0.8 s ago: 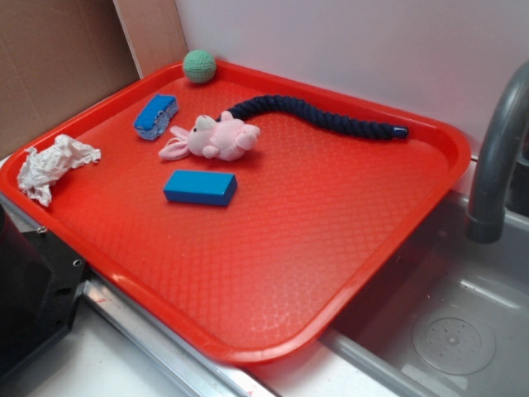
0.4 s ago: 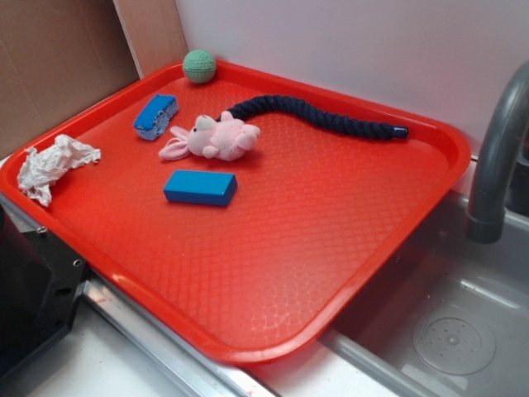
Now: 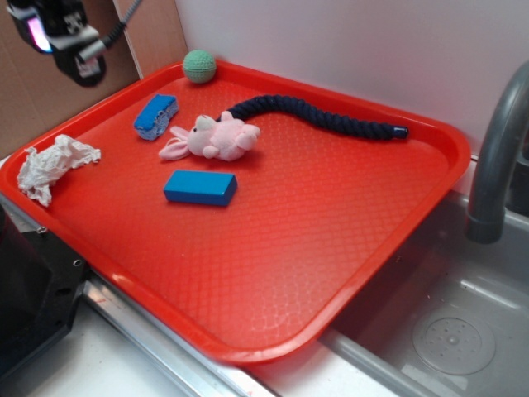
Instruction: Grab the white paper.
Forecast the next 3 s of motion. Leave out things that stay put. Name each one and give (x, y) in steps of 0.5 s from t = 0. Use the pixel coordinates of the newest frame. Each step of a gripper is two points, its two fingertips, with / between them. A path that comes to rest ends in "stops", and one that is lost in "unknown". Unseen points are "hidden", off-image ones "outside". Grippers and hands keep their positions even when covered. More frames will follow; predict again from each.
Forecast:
crumpled white paper: (52, 165) (52, 165) (52, 165) (55, 171) (45, 147) (43, 76) (85, 61)
robot's right gripper: (55, 53)/(93, 77) (25, 78)/(60, 96) (35, 139)/(63, 160) (64, 174)/(85, 190) (65, 161)/(75, 169) (67, 73)/(77, 77) (118, 61)/(133, 63)

